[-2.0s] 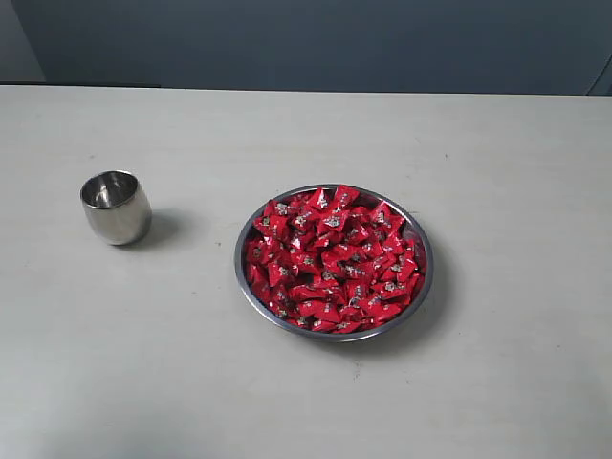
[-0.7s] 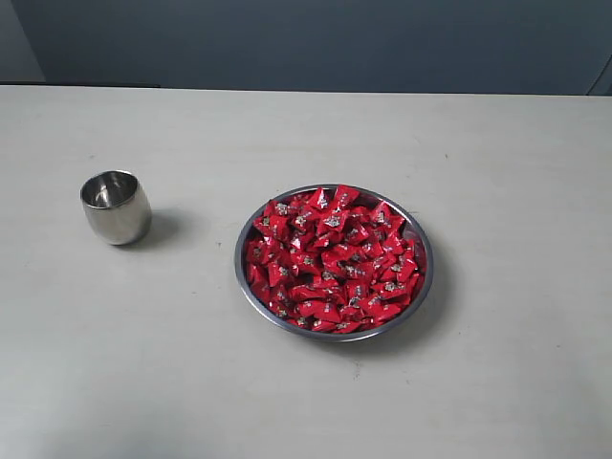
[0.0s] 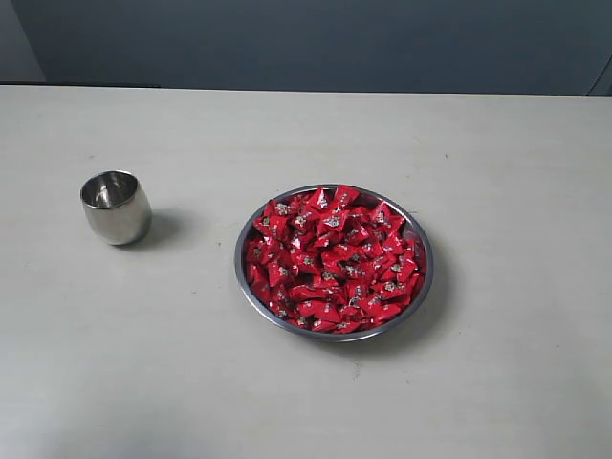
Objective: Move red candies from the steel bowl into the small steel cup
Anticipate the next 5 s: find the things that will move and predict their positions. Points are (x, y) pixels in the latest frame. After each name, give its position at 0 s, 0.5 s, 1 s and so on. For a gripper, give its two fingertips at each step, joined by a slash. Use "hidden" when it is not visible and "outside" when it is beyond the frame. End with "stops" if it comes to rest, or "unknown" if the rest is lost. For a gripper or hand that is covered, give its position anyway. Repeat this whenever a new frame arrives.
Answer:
robot's right gripper: outside outside outside outside outside (590, 72)/(590, 72) (431, 172)/(431, 172) (337, 198)/(360, 193) (326, 210)/(348, 209) stops

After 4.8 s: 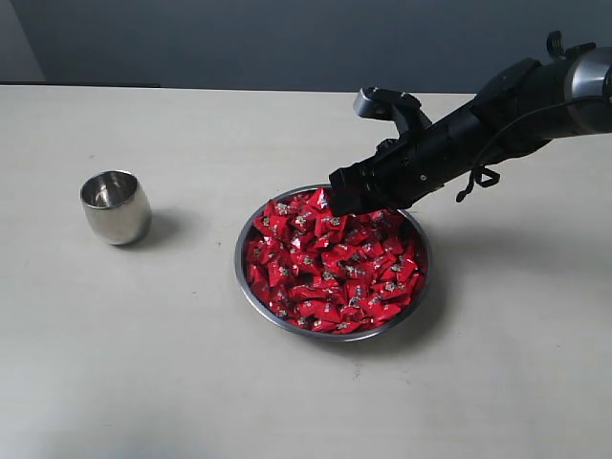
red wrapped candy: (330, 223) (330, 223) (327, 225) (319, 226) (319, 210) (321, 189) (323, 169) (276, 124) (168, 144) (124, 157) (104, 165)
robot's right gripper: (330, 211)/(352, 210) (330, 211)/(352, 210) (322, 227)/(345, 227) (310, 233)/(333, 233) (319, 231)/(329, 230) (330, 195)/(340, 193) (332, 181)/(342, 179) (275, 127)/(284, 126) (157, 143)/(168, 142) (122, 153)/(133, 152) (101, 166)/(113, 164)

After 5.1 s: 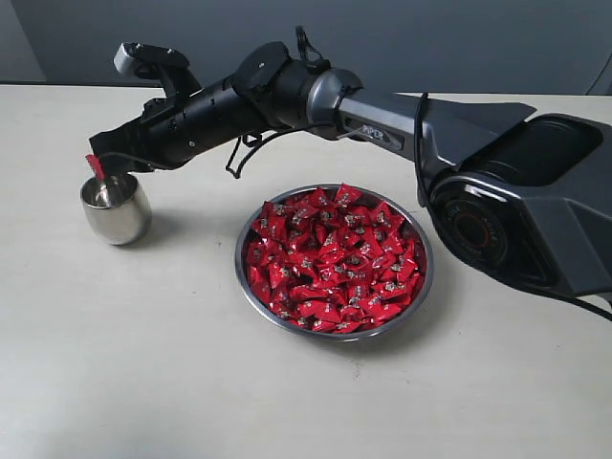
red wrapped candy: (100, 166) (94, 172) (95, 178) (101, 186) stops
robot's right gripper: (101, 164)/(113, 163) (89, 165)/(101, 163) (83, 173)/(112, 168) (84, 169)/(117, 164) (154, 128)/(154, 128) (234, 127)/(234, 127) (332, 169)/(332, 169) (337, 221)/(338, 221) (322, 236)/(344, 237) (316, 240)/(338, 244) (308, 241)/(331, 244)

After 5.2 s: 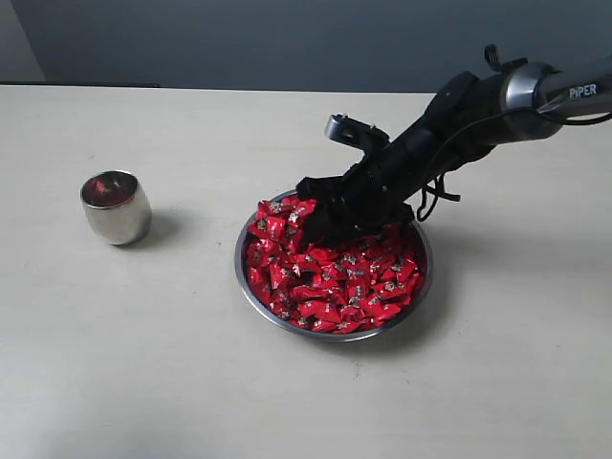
robot's right gripper: (305, 244)/(329, 247) (313, 254)/(339, 258) (311, 254)/(339, 255) (315, 257)/(343, 256) (325, 257)/(339, 256) (340, 249)/(347, 247) (348, 239)/(356, 237) (335, 245)/(356, 240) (324, 242)/(352, 235) (320, 238)/(347, 232) (321, 248)/(348, 241)

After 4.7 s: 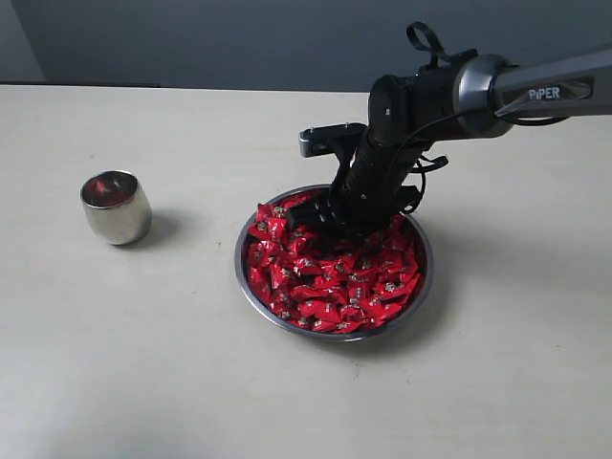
robot's right gripper: (321, 247)/(348, 240) (324, 248)/(346, 243) (332, 252)/(348, 247) (328, 227)/(345, 223) (325, 203)/(342, 198) (325, 182)/(342, 178) (316, 176)/(333, 172) (242, 141)/(258, 141) (124, 148)/(142, 150) (88, 163)/(106, 165) (82, 165)/(100, 168)

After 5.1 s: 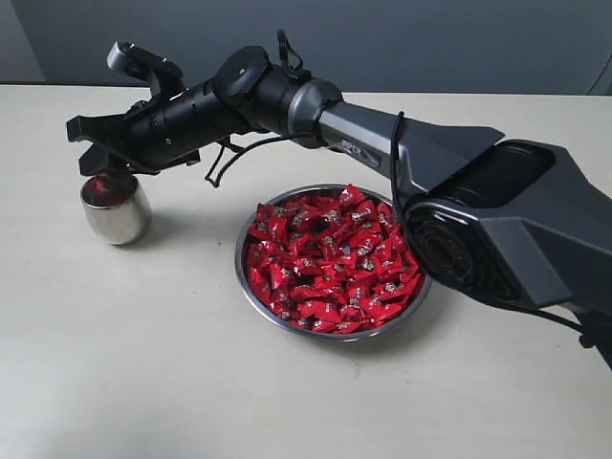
robot's right gripper: (77, 166)/(95, 168) (80, 175)/(98, 177) (85, 180)/(102, 176) (86, 179)/(101, 173) (85, 180)/(99, 173) (78, 187)/(104, 173) (73, 179)/(100, 166) (112, 117)/(112, 117) (161, 44)/(162, 44) outside outside

